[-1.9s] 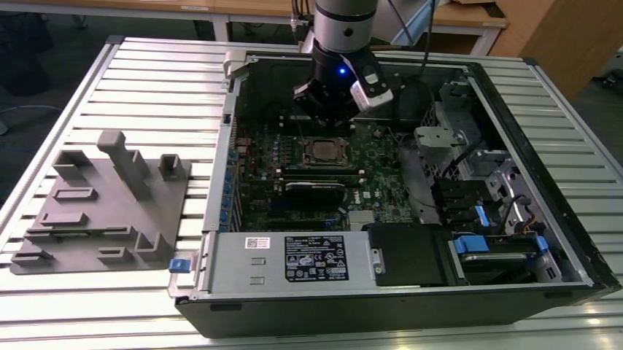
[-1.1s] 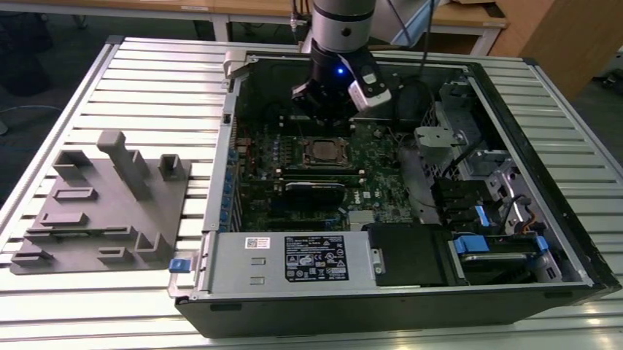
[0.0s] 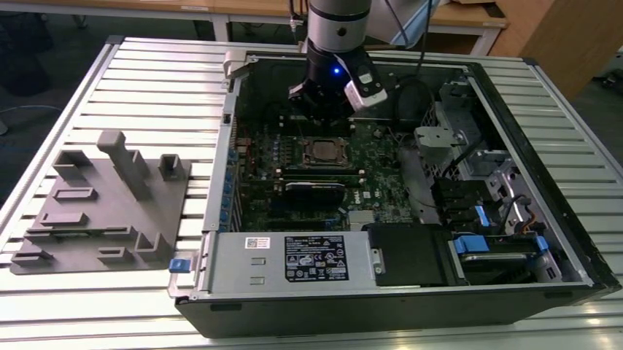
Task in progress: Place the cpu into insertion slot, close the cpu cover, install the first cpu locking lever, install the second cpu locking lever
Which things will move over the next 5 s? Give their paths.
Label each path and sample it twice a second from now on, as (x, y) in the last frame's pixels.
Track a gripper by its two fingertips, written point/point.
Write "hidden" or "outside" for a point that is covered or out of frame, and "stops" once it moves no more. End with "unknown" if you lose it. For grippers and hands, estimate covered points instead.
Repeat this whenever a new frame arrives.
gripper: (325, 133)/(325, 133) (325, 133)/(324, 133) (323, 133)/(323, 133) (319, 133)/(319, 133) (319, 133)/(319, 133) (319, 132)/(319, 132) (319, 132)/(319, 132) (315, 132)/(315, 132) (306, 132)/(306, 132) stops

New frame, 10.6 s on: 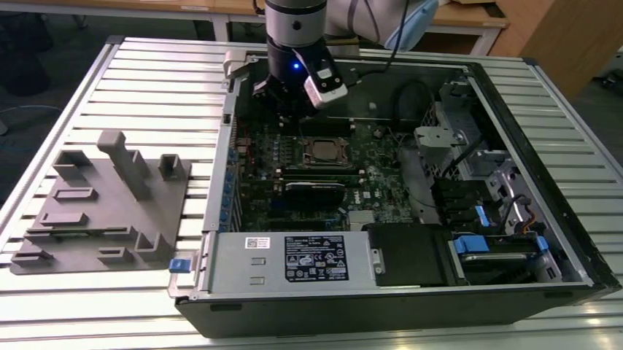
gripper: (295, 130)/(295, 130) (295, 130)/(295, 130) (295, 128)/(295, 128) (295, 128)/(295, 128) (292, 128)/(292, 128) (292, 126)/(292, 126) (292, 124)/(291, 124) (290, 124)/(290, 124) (287, 122)/(287, 122) stops

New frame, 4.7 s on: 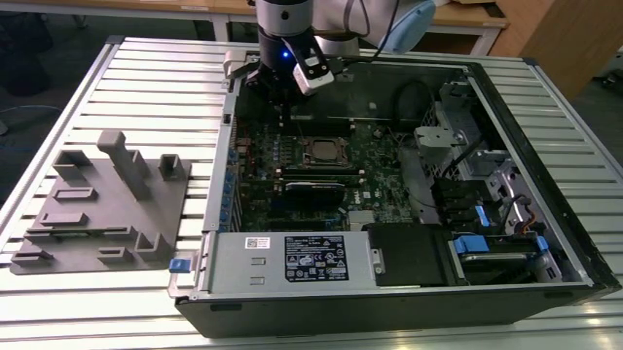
metal cpu locking lever: (299, 127) (299, 127) (299, 127) (299, 127) (300, 126) (303, 125) (307, 125) (317, 127) stops
gripper: (287, 118)/(287, 118) (287, 117)/(287, 117) (287, 117)/(287, 117) (288, 116)/(288, 116) (292, 116)/(292, 116) (297, 117)/(297, 117) (304, 117)/(304, 117) (308, 117)/(308, 117) stops

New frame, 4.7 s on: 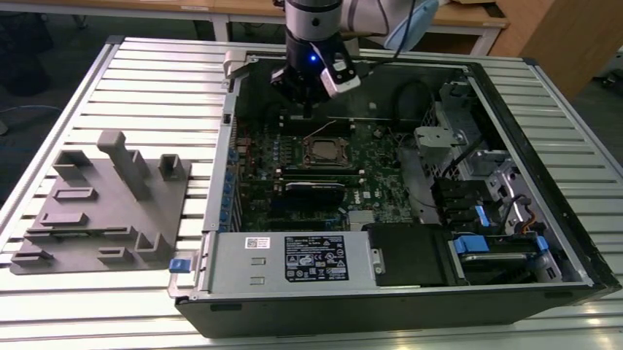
gripper: (308, 114)/(308, 114) (311, 116)/(311, 116) (317, 118)/(316, 118) (320, 117)/(320, 117) stops

